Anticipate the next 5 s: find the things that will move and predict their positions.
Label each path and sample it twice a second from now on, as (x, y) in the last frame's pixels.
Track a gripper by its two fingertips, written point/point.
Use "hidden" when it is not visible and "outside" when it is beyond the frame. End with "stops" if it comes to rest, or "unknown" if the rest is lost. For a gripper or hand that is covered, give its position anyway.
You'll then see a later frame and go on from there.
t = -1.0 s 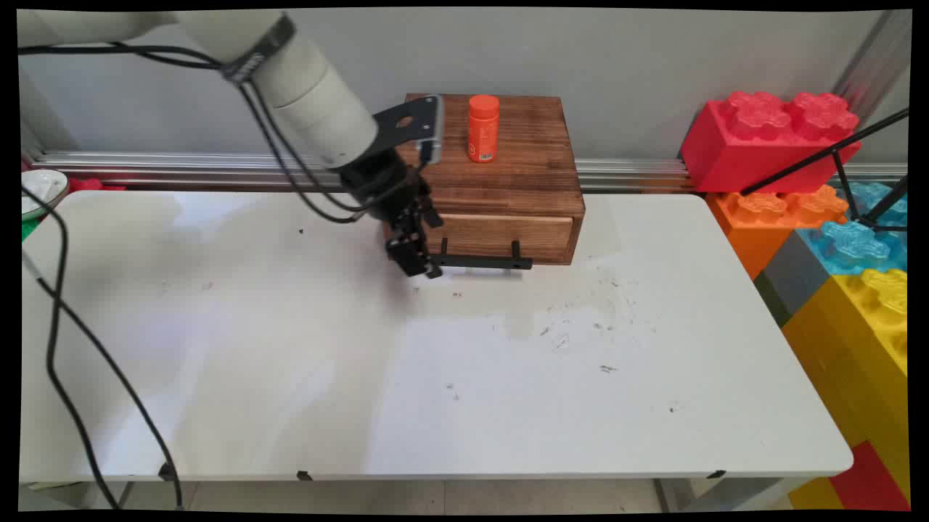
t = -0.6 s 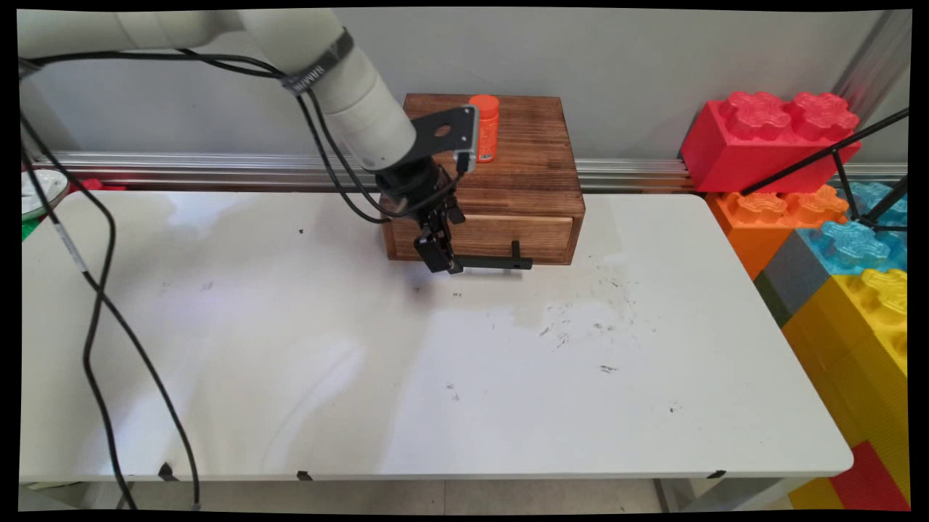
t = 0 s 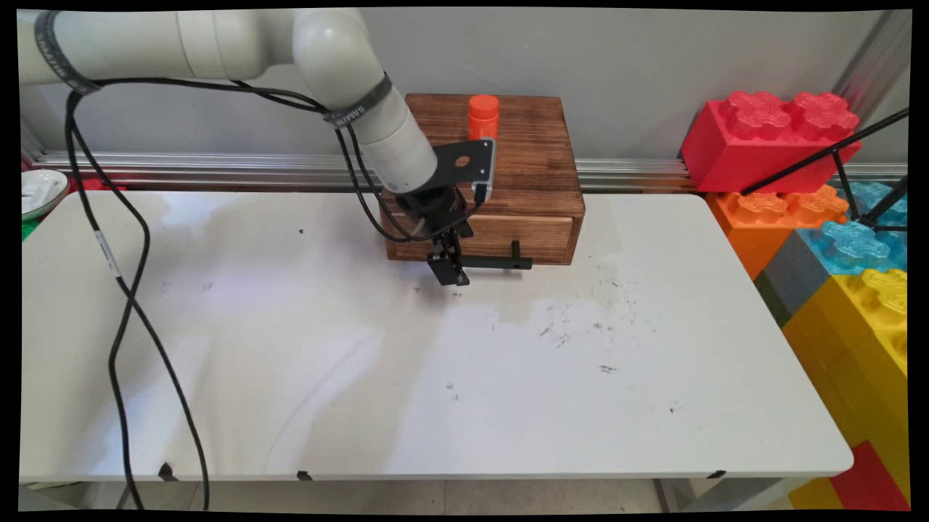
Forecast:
wooden drawer with black handle: (482, 238) (482, 238) (482, 238) (482, 241) (482, 244) (482, 250) (482, 259) (482, 269) (483, 280) (483, 289) (483, 295)
small blue box: hidden hidden hidden hidden hidden hidden (480, 226) (479, 239) (479, 254) (479, 269) (479, 280)
colorful snack packet: hidden hidden hidden hidden hidden hidden (481, 244) (482, 260) (482, 276) (482, 292) (482, 304)
black robot gripper: (462, 283)/(467, 235) (466, 295)/(471, 246) (473, 302)/(475, 254) (476, 312)/(476, 263) (479, 322)/(477, 272) (479, 339)/(476, 286) (476, 361)/(473, 304) (473, 385)/(470, 325) (472, 410)/(469, 348) (478, 436)/(473, 369) (481, 456)/(477, 386)

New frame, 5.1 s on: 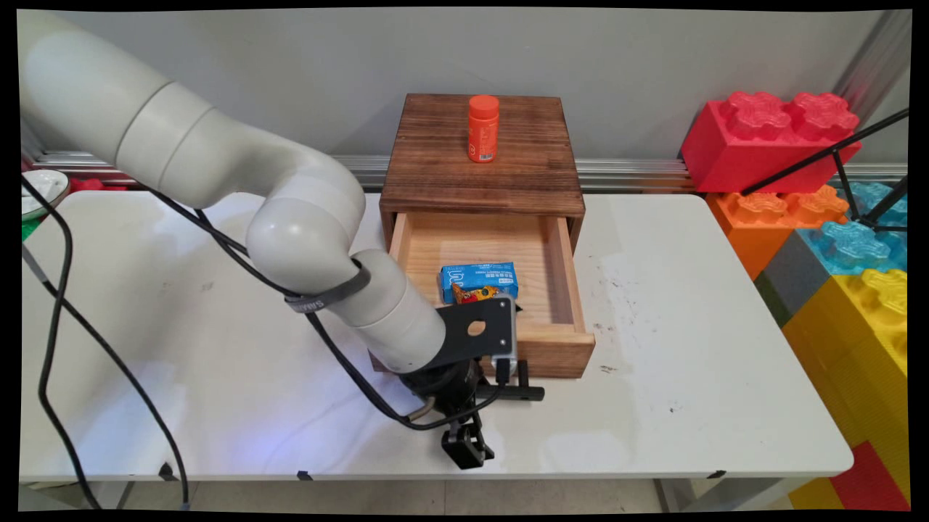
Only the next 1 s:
colorful snack packet: (482, 307) (482, 317) (482, 326)
black robot gripper: (482, 461)/(478, 390) (481, 478)/(477, 405) (480, 493)/(476, 418)

